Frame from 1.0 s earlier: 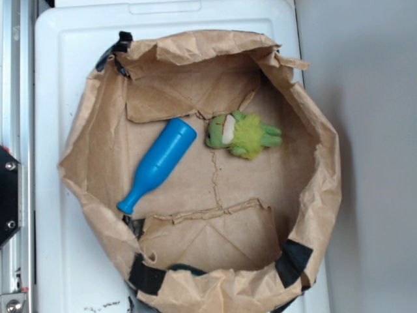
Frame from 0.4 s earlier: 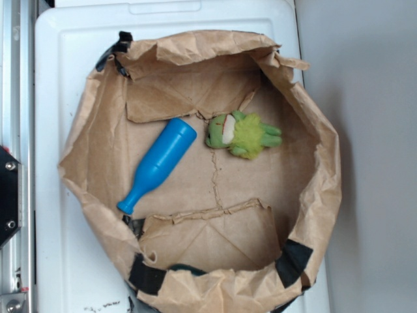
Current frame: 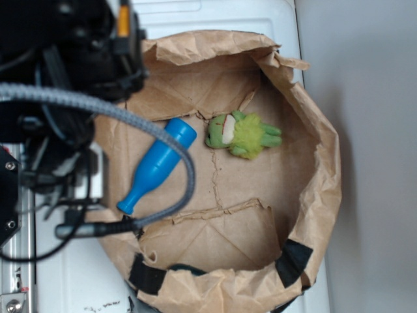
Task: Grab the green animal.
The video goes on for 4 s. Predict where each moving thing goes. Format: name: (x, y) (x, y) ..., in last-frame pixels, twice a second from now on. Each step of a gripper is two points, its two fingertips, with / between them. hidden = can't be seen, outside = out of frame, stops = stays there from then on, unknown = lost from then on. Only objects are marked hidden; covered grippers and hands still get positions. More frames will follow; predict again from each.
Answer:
green plush frog: (242, 134) (242, 134) (242, 134) (242, 134) (242, 134) (243, 139) (245, 162) (236, 162) (232, 149)
black robot gripper: (101, 176)/(101, 85) (111, 169)/(117, 86) (121, 162)/(134, 87) (175, 187)/(175, 116) (220, 171)/(220, 108) (231, 164)/(231, 115) (246, 180)/(249, 150) (237, 176)/(240, 151) (235, 163)/(238, 137)

